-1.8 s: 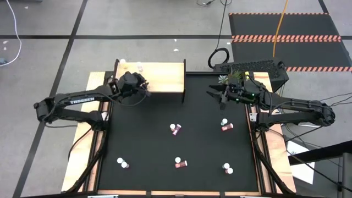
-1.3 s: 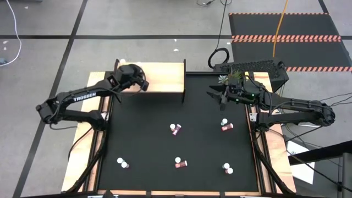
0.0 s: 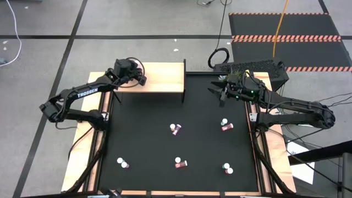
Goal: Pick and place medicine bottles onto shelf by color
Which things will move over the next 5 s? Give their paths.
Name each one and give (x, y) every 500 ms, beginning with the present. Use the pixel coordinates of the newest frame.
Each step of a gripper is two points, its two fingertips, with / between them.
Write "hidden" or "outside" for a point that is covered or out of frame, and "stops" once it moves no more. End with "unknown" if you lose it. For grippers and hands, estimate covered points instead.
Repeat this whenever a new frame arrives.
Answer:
left gripper: (135, 64)/(140, 68) (133, 66)/(141, 71) (133, 82)/(137, 88) (128, 112)/(125, 118) (122, 143)/(112, 148) (118, 154)/(107, 158) (117, 157)/(106, 160) (118, 157)/(108, 162) (121, 157)/(113, 165) stops
right gripper: (210, 83)/(207, 89) (210, 82)/(207, 88) (209, 85)/(206, 91) (201, 101)/(198, 107) (191, 119)/(189, 125) (182, 132)/(179, 139) stops

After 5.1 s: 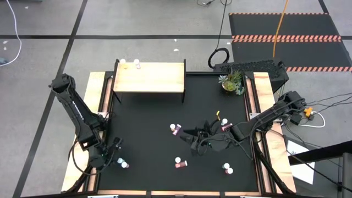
light blue medicine bottle: (121, 162) (122, 162) (122, 162) (122, 162) (122, 162) (123, 161) (124, 149) (130, 123) (139, 98) hidden hidden
left gripper: (121, 158)/(115, 164) (122, 155)/(114, 162) (121, 156)/(114, 164) (120, 157)/(114, 165) (122, 158)/(116, 165) (123, 158)/(118, 164) (124, 146)/(120, 152) (131, 120)/(127, 126) (144, 80)/(143, 85) (149, 58)/(154, 62) (148, 59)/(154, 62)
right gripper: (183, 130)/(179, 136) (184, 127)/(181, 133) (187, 124)/(184, 130) (189, 122)/(186, 129) (189, 122)/(186, 129) (189, 122)/(186, 129) (189, 118)/(186, 125) (190, 108)/(188, 114) (194, 93)/(192, 100) (197, 88)/(195, 95) (198, 87)/(196, 93)

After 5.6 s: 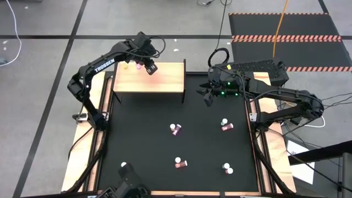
left gripper: (148, 60)/(153, 63) (146, 60)/(155, 65) (147, 56)/(154, 65) (154, 65)/(157, 76) (165, 96)/(164, 106) (163, 116)/(162, 127) (167, 145)/(164, 156) (172, 156)/(167, 166) (172, 153)/(167, 163) (175, 143)/(173, 153) (172, 138)/(173, 147)
right gripper: (199, 85)/(196, 91) (199, 85)/(196, 91) (198, 87)/(196, 93) (198, 90)/(196, 96) (198, 98)/(196, 104) (196, 112)/(195, 118) (205, 134)/(202, 140) (208, 136)/(205, 142) (207, 141)/(204, 146) stops

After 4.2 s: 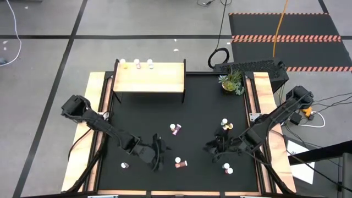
left gripper: (172, 148)/(167, 158) (177, 140)/(177, 149) (167, 138)/(167, 147) (154, 141)/(153, 150) (154, 143)/(152, 152) (161, 146)/(157, 156) (167, 151)/(163, 161) (173, 156)/(168, 166) (174, 157)/(168, 167) (173, 144)/(169, 153) (175, 138)/(174, 147)
right gripper: (206, 144)/(203, 148) (205, 144)/(202, 148) (206, 139)/(202, 143) (206, 135)/(202, 140) (207, 135)/(203, 139) (209, 138)/(206, 142) (213, 141)/(209, 145) (214, 143)/(211, 147) (214, 142)/(211, 146) (214, 142)/(211, 146) (218, 137)/(215, 142)

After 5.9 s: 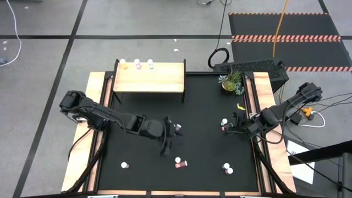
red medicine bottle: (181, 164) (181, 164) (181, 164) (182, 164) (184, 162) (185, 151) (185, 138) (185, 126) (186, 118) (185, 118) (183, 117)
left gripper: (180, 127)/(182, 135) (172, 137)/(173, 145) (163, 146)/(163, 155) (162, 149)/(161, 159) (164, 148)/(163, 158) (170, 140)/(169, 148) (178, 131)/(175, 137) (184, 123)/(179, 127) (186, 114)/(181, 119) stops
right gripper: (224, 127)/(223, 134) (208, 140)/(208, 147) (192, 153)/(194, 161) (186, 158)/(188, 165) (187, 157)/(190, 162) (188, 146)/(190, 152) (188, 134)/(190, 140) (188, 122)/(190, 128) (188, 114)/(190, 120) (188, 114)/(190, 121) (185, 113)/(187, 120)

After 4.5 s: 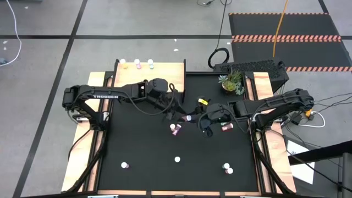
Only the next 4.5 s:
red medicine bottle: (185, 118) (183, 117) (182, 117) (185, 106) (188, 90) (189, 85) (189, 84) (188, 84) stops
left gripper: (186, 114)/(181, 120) (185, 114)/(180, 120) (183, 114)/(179, 119) (187, 103)/(184, 108) (190, 86)/(189, 92) (191, 82)/(190, 88) (191, 80)/(190, 87) (190, 80)/(188, 88) stops
right gripper: (188, 114)/(190, 121) (185, 113)/(187, 120) (184, 112)/(186, 120) (192, 99)/(192, 109) (197, 89)/(195, 99) (190, 83)/(188, 93) (186, 83)/(184, 91) (185, 85)/(185, 90) stops

